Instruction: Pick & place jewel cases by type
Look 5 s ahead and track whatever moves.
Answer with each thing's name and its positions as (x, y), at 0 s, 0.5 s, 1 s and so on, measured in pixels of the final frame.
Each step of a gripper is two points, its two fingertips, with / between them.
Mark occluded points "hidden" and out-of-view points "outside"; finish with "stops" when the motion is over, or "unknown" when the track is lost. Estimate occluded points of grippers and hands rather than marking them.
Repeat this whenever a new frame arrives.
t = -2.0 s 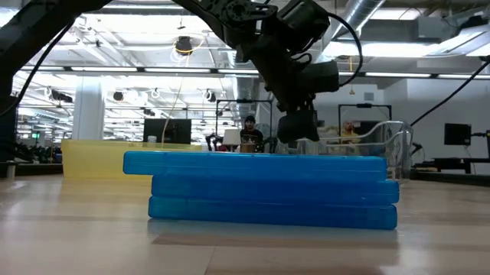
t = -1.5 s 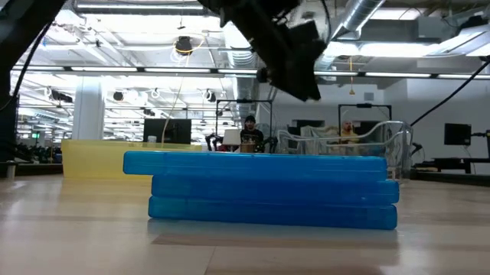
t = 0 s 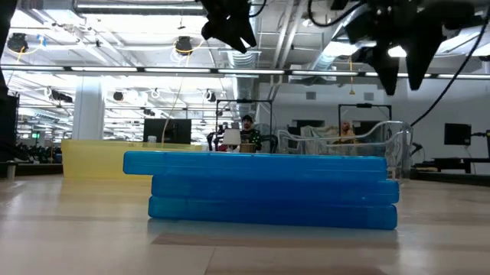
clear plastic bin: (346, 152) (346, 152) (346, 152) (338, 152) (338, 146) (341, 138) (347, 145) (362, 149) (374, 152) stops
robot's left gripper: (245, 52)/(253, 46) (236, 47)/(244, 41) (233, 45)/(241, 39) (232, 46)/(240, 40) (225, 41)/(233, 36) (219, 36)/(227, 31) (219, 36)/(227, 31) (219, 36)/(227, 31) (220, 35)/(227, 31) (220, 35)/(227, 31) (226, 39)/(230, 25)
robot's right gripper: (413, 92)/(391, 97) (399, 119)/(382, 124) (393, 136)/(390, 136) (375, 140)/(375, 140) (339, 133)/(339, 133) (327, 124)/(327, 124) (334, 137)/(334, 137) (338, 130)/(338, 130) (345, 135)/(347, 135) (331, 128)/(346, 130) (311, 57)/(326, 70)

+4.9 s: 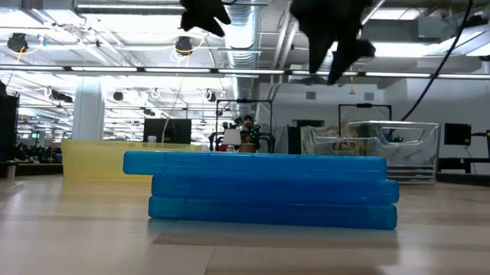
blue disc case: (255, 166) (255, 166) (255, 166) (255, 166) (255, 166) (254, 166) (252, 166) (250, 166) (215, 154) (171, 138) (152, 112)
blue disc case: (275, 189) (275, 189) (275, 189) (275, 189) (275, 189) (275, 189) (275, 189) (275, 189) (240, 188) (196, 187) (178, 187)
blue disc case: (273, 209) (273, 209) (273, 209) (273, 209) (273, 209) (273, 209) (273, 209) (273, 209) (264, 209) (254, 209) (250, 209)
robot's left gripper: (223, 35)/(228, 23) (206, 73)/(211, 48) (171, 93)/(187, 61) (154, 155)/(180, 123) (159, 168)/(186, 138) (161, 172)/(187, 145) (174, 169)/(199, 144) (172, 170)/(197, 145) (176, 168)/(201, 142) (183, 162)/(207, 136) (196, 125)/(202, 116)
robot's right gripper: (312, 74)/(328, 84) (342, 24)/(352, 49) (384, 104)/(384, 105) (369, 128)/(369, 128) (358, 164)/(358, 164) (331, 163)/(331, 163) (289, 145)/(289, 145) (322, 140)/(322, 140) (319, 178)/(319, 178) (250, 170)/(250, 170) (266, 157)/(266, 157)

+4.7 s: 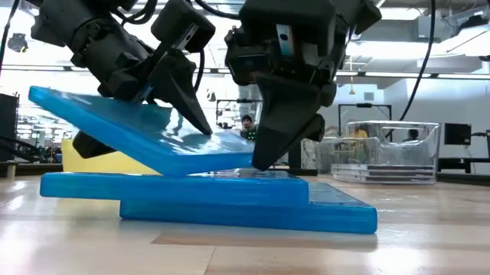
blue disc case: (153, 132) (151, 99) (162, 60) (193, 14) (195, 2) (193, 4) (191, 5) (188, 2) hidden hidden hidden
robot's left gripper: (187, 156)/(206, 134) (194, 103)/(196, 100) (202, 57)/(202, 56) outside outside outside outside outside outside outside outside
robot's right gripper: (253, 166)/(253, 166) (280, 108)/(280, 108) (318, 3)/(318, 3) (326, 5)/(326, 5) (314, 24)/(314, 24) (312, 30)/(312, 30) (316, 25)/(316, 25) (323, 15)/(323, 15) stops

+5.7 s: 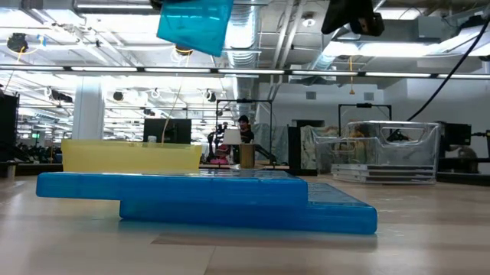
blue disc case: (196, 17) (165, 12) (147, 21) (147, 51) (147, 81) (149, 107) (147, 123) (132, 132) (117, 131) (99, 123) (86, 120)
yellow plastic bin: (131, 160) (131, 160) (131, 160) (131, 160) (131, 160) (131, 160) (131, 160) (131, 160) (129, 160) (121, 160) (115, 160)
robot's left gripper: outside outside (156, 7)/(156, 7) (150, 31)/(150, 31) (160, 81)/(160, 81) (162, 116)/(162, 116) (160, 130)/(160, 130) (149, 138)/(149, 138) (130, 130)/(130, 130) (98, 130)/(98, 130) (91, 127)/(91, 127)
robot's right gripper: (324, 34)/(324, 34) (318, 41)/(318, 41) (317, 45)/(317, 45) (315, 44)/(315, 44) (315, 44)/(315, 44) (315, 48)/(315, 48) (314, 72)/(314, 72) (310, 66)/(310, 66) (297, 55)/(297, 55) (290, 46)/(290, 46) (289, 49)/(289, 49)

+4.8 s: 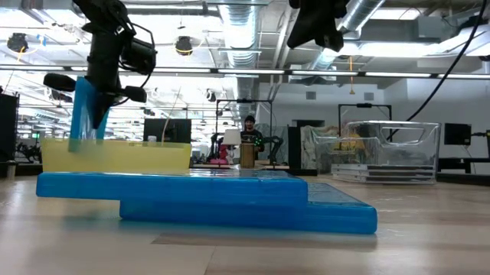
blue disc case: (88, 118) (83, 122) (83, 136) (92, 137) (96, 137) (94, 139) (90, 139) (89, 139) (88, 139) (81, 141) (74, 142)
robot's left gripper: (93, 127)/(93, 127) (87, 127)/(88, 127) (78, 125)/(89, 128) (83, 126)/(95, 129) (109, 129)/(117, 129) (108, 129)/(111, 129) (103, 129)/(107, 129) (98, 127)/(109, 128) (99, 113)/(110, 115) (104, 86)/(114, 87) (96, 76)/(107, 76)

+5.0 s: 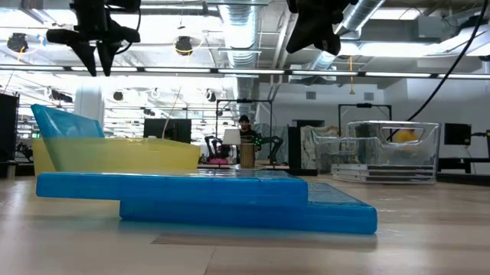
blue disc case: (74, 142) (74, 142) (74, 142) (74, 142) (74, 142) (74, 142) (74, 142) (78, 142) (84, 142) (87, 142) (90, 142)
yellow plastic bin: (116, 160) (116, 160) (116, 160) (116, 160) (116, 160) (116, 160) (116, 160) (119, 160) (125, 160) (128, 160) (131, 160)
robot's left gripper: (96, 76)/(107, 76) (130, 66)/(139, 61) (133, 44)/(141, 35) (120, 25)/(124, 11) (108, 2)/outside (63, 15)/(62, 12) (48, 104)/(48, 104) (38, 164)/(38, 164) (65, 177)/(65, 177) (111, 173)/(111, 173) (136, 167)/(136, 167)
robot's right gripper: (288, 52)/(288, 52) (291, 55)/(291, 55) (316, 58)/(316, 58) (278, 47)/(278, 47) (208, 75)/(208, 75) (234, 65)/(234, 65) (277, 35)/(277, 35) (297, 32)/(297, 32) (299, 33)/(299, 33) (299, 35)/(299, 35) (299, 40)/(299, 40)

